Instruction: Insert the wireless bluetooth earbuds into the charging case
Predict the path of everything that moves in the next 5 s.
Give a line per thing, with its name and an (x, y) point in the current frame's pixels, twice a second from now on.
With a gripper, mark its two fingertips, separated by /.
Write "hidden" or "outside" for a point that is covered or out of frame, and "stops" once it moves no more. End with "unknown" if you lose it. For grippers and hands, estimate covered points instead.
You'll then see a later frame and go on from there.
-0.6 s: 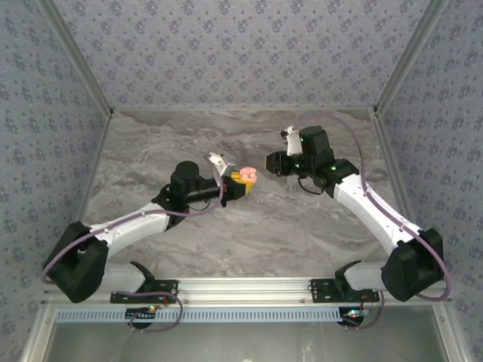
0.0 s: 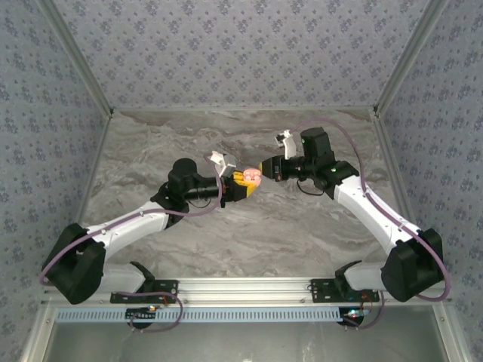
pink round charging case: (252, 176) (252, 176) (252, 175) (249, 178) (244, 185) (244, 192) (243, 197) stops
robot's left gripper: (253, 182)/(255, 185) (255, 181)/(256, 185) (255, 181)/(256, 185) (244, 174)/(247, 175) (242, 189)/(245, 189) (242, 197)/(245, 196) (241, 201)/(246, 200) (228, 199)/(243, 198) (203, 184)/(220, 184) (156, 177)/(177, 175) (133, 178)/(160, 174)
robot's right gripper: (259, 168)/(261, 167) (256, 167)/(258, 167) (256, 167)/(258, 166) (274, 165)/(277, 165) (278, 167)/(282, 167) (279, 167)/(283, 167) (280, 169)/(284, 169) (281, 170)/(286, 170) (301, 172)/(307, 172) (338, 178)/(347, 180) (348, 180)/(362, 185)

